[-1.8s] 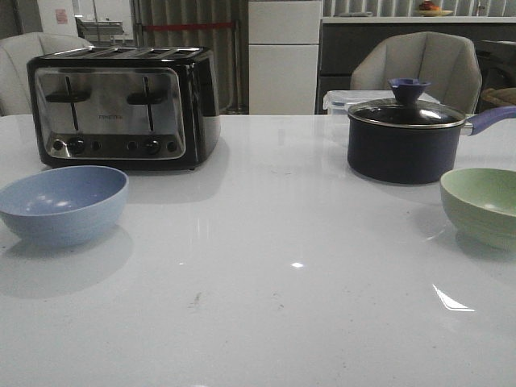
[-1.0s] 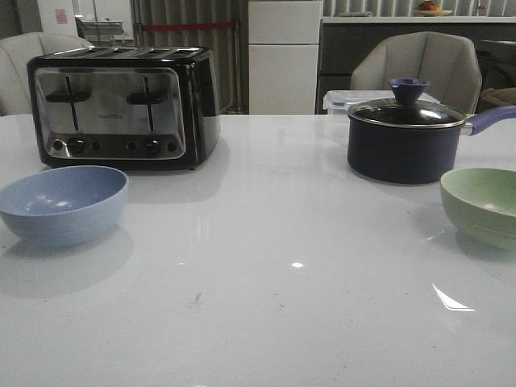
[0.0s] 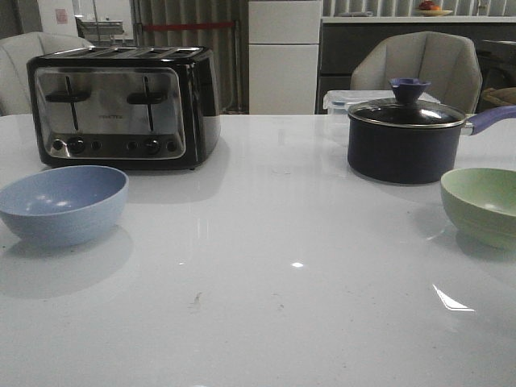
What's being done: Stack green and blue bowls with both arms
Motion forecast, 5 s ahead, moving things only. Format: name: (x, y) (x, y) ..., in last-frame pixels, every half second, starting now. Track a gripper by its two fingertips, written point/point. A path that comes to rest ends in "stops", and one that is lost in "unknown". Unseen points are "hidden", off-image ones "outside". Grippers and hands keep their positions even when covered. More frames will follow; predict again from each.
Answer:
green bowl: (502, 209) (502, 209) (502, 209) (502, 209) (502, 209) (500, 206) (400, 180) (335, 192) (293, 228) (258, 256) (258, 256)
robot's right gripper: outside outside outside outside outside outside (481, 154)/(497, 155) (311, 213)/(325, 210) (292, 243)/(319, 236) (333, 139)/(363, 131) (506, 135)/outside

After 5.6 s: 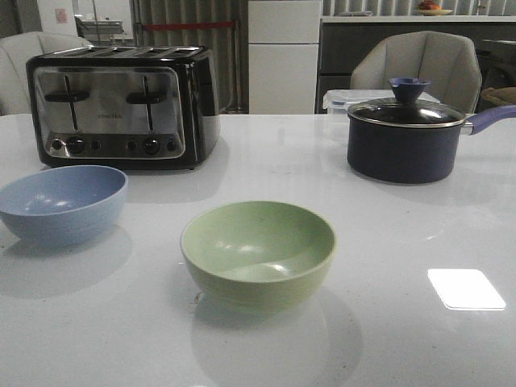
blue bowl: (62, 206) (62, 206) (61, 190) (74, 114) (194, 145) (252, 198) (253, 223) (252, 229) stops
robot's left gripper: outside outside/(35, 205) (22, 207)/(35, 208) (27, 106)/(38, 106) (161, 103)/(171, 102) (206, 183)/(216, 185) (198, 194)/(230, 199) (114, 61)/(151, 61) outside outside outside

